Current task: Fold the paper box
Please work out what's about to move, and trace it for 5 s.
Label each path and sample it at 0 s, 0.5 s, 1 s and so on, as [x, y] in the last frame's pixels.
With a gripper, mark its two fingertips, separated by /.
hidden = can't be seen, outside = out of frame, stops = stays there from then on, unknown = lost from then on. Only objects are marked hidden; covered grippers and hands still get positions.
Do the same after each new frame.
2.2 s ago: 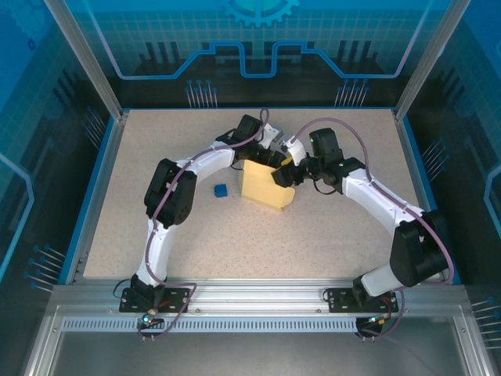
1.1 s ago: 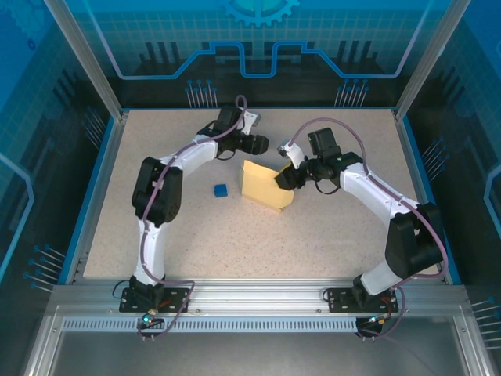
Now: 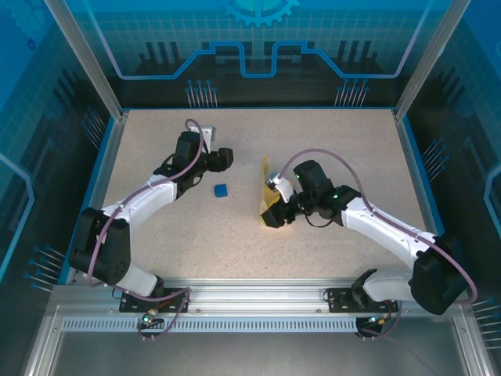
yellow paper box: [275, 197] [276, 197] [276, 197] [275, 199] [272, 203] [269, 207] [269, 207] [269, 207] [267, 207] [262, 207] [249, 208]
robot's left gripper: [209, 152]/[229, 153] [208, 156]/[227, 156] [209, 170]/[227, 169] [209, 176]/[226, 173] [206, 181]/[224, 178] [207, 187]/[226, 185] [213, 190]/[233, 190] [220, 189]/[234, 190] [222, 189]/[233, 190] [208, 187]/[219, 187] [193, 186]/[204, 185]
robot's right gripper: [261, 217]/[268, 208] [287, 207]/[300, 198] [283, 172]/[296, 172] [276, 178]/[286, 178] [281, 193]/[291, 194] [287, 207]/[298, 208] [288, 206]/[300, 206] [289, 206]/[300, 207] [287, 208]/[299, 208] [280, 217]/[292, 217] [262, 224]/[274, 223]

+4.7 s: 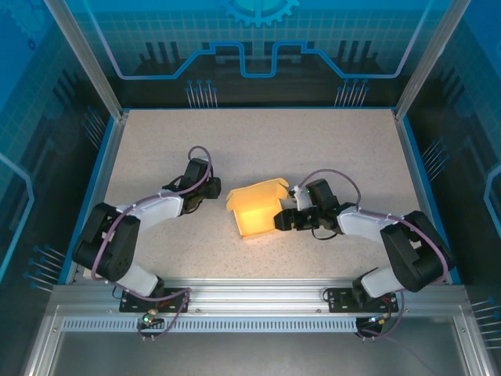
yellow paper box: [256, 208] [245, 208] [245, 208] [245, 208] [245, 208] [246, 205] [249, 200] [257, 192] stops
robot's left gripper: [203, 184]/[214, 184] [190, 186]/[201, 184] [186, 184]/[197, 183] [186, 184]/[197, 182] [185, 184]/[197, 182] [185, 184]/[197, 182] [186, 184]/[197, 182] [188, 184]/[199, 183] [223, 195]/[234, 196] [245, 199]/[256, 202] [244, 201]/[257, 205]
robot's right gripper: [274, 223]/[286, 222] [260, 223]/[272, 222] [271, 204]/[286, 195] [253, 188]/[263, 171] [245, 190]/[248, 178] [249, 187]/[250, 183] [263, 178]/[264, 175] [275, 172]/[277, 169] [271, 171]/[279, 162] [284, 169]/[294, 161] [285, 172]/[296, 164]

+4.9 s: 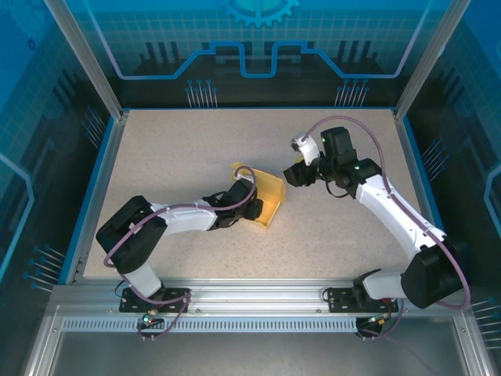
yellow paper box: [257, 194] [257, 194] [257, 194] [257, 194] [259, 193] [262, 192] [263, 192] [263, 190] [263, 185] stops
small blue cube: hidden hidden [252, 206] [252, 206] [255, 206] [259, 206] [260, 206] [260, 204] [261, 200] [268, 197] [264, 200]
robot's left gripper: [244, 202]/[257, 205] [243, 195]/[259, 199] [210, 173]/[231, 176] [219, 177]/[239, 184] [225, 174]/[244, 183] [232, 172]/[245, 179] [237, 174]/[243, 177] [239, 174]/[241, 175] [241, 173]/[241, 173] [243, 174]/[243, 174] [243, 177]/[243, 177]
robot's right gripper: [285, 172]/[296, 164] [291, 175]/[303, 167] [284, 200]/[298, 192] [280, 197]/[292, 192] [286, 194]/[294, 190] [291, 185]/[297, 183] [290, 188]/[292, 187] [289, 186]/[289, 186] [289, 177]/[289, 177] [289, 168]/[289, 168] [289, 174]/[289, 174]

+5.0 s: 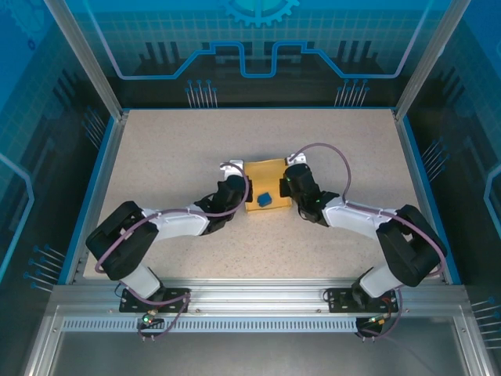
yellow paper box: [267, 185] [269, 193] [270, 200] [267, 204] [265, 206] [265, 206] [266, 206] [268, 206] stops
small blue cube: [264, 200] [264, 205] [264, 209] [264, 209] [264, 210] [265, 211] [265, 211] [266, 211] hidden hidden hidden
robot's left gripper: [243, 177]/[243, 177] [244, 186]/[244, 186] [243, 194]/[245, 194] [239, 199]/[245, 200] [227, 200]/[246, 203] [225, 197]/[247, 204] [240, 177]/[260, 184] [250, 189]/[268, 197] [251, 192]/[269, 200] [247, 196]/[265, 204] [237, 196]/[257, 204]
robot's right gripper: [289, 174]/[289, 174] [289, 183]/[289, 183] [290, 193]/[290, 193] [290, 200]/[290, 200] [291, 201]/[291, 201] [291, 202]/[291, 202] [292, 202]/[292, 202] [292, 203]/[294, 202] [296, 208]/[306, 206] [288, 190]/[302, 186] [282, 201]/[295, 197]

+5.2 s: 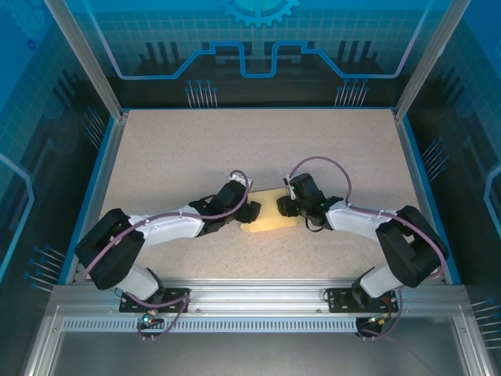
robot's left gripper: [234, 198]/[254, 205] [232, 197]/[253, 205] [245, 178]/[265, 184] [251, 189]/[266, 194] [246, 202]/[260, 206] [245, 205]/[259, 208] [247, 205]/[259, 208] [248, 205]/[259, 208] [248, 205]/[258, 207] [247, 207]/[257, 207] [251, 206]/[262, 207]
robot's right gripper: [282, 202]/[295, 199] [285, 201]/[298, 196] [289, 209]/[304, 203] [276, 228]/[288, 222] [278, 219]/[290, 215] [285, 219]/[297, 215] [281, 224]/[292, 224] [279, 221]/[287, 222] [281, 219]/[289, 221] [282, 212]/[282, 212] [285, 208]/[286, 209]

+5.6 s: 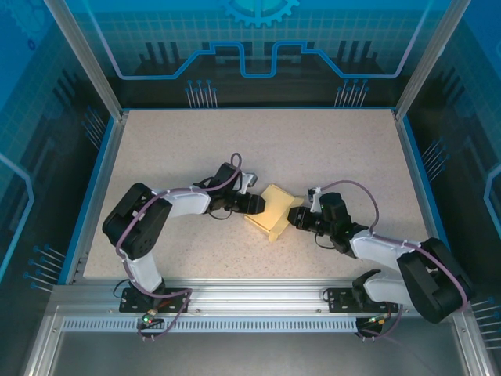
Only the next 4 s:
yellow paper box: [273, 211] [273, 211] [273, 211] [272, 209] [270, 207] [269, 206] [267, 204] stops
robot's left gripper: [254, 207]/[264, 208] [250, 206]/[264, 208] [254, 205]/[261, 205] [253, 205]/[257, 204] [250, 204]/[253, 203] [250, 204]/[252, 203] [248, 204]/[250, 203] [248, 204]/[250, 203] [246, 208]/[248, 207]
robot's right gripper: [287, 213]/[290, 214] [286, 216]/[292, 217] [284, 215]/[290, 217] [280, 208]/[286, 210] [281, 203]/[290, 206] [274, 206]/[285, 209] [272, 205]/[283, 207] [273, 205]/[278, 206] [269, 201]/[271, 201]

